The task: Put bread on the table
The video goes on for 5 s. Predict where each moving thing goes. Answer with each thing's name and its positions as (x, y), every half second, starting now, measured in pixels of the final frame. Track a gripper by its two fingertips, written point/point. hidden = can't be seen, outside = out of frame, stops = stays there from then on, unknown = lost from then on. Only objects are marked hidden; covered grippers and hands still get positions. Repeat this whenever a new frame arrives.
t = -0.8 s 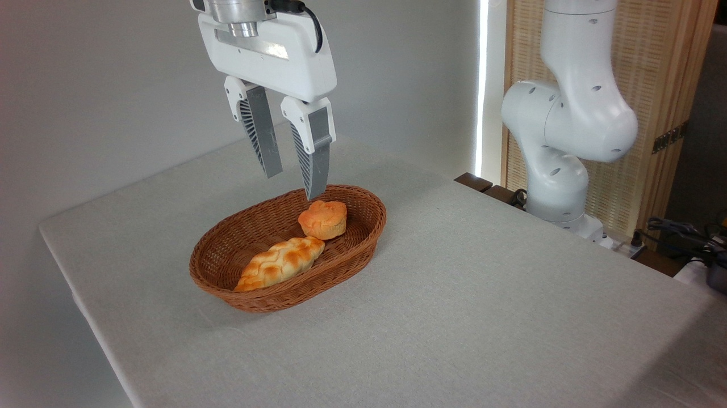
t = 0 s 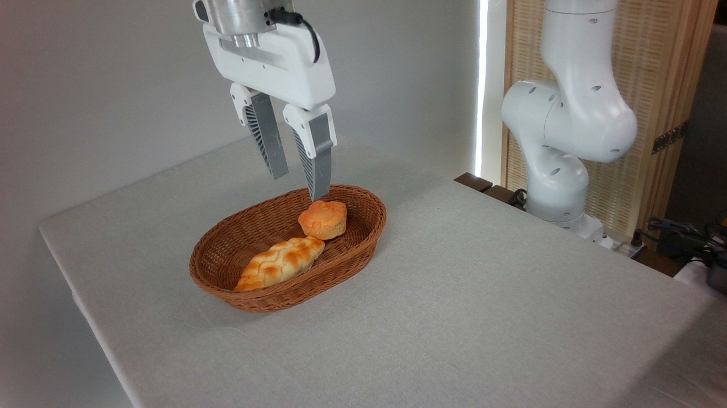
round orange bun: (323, 220) (323, 220) (323, 220) (323, 220) (324, 216) (324, 219) (312, 204) (307, 237) (308, 316) (303, 342) (306, 346)
robot gripper: (281, 176)/(320, 197) (296, 170)/(324, 192) (315, 187)/(329, 209) (320, 205)/(332, 227) (323, 212)/(332, 235) (325, 220)/(331, 232) (309, 203)/(322, 215) (301, 232)/(320, 247) (300, 308)/(320, 329) (290, 315)/(317, 340) (281, 265)/(323, 295)

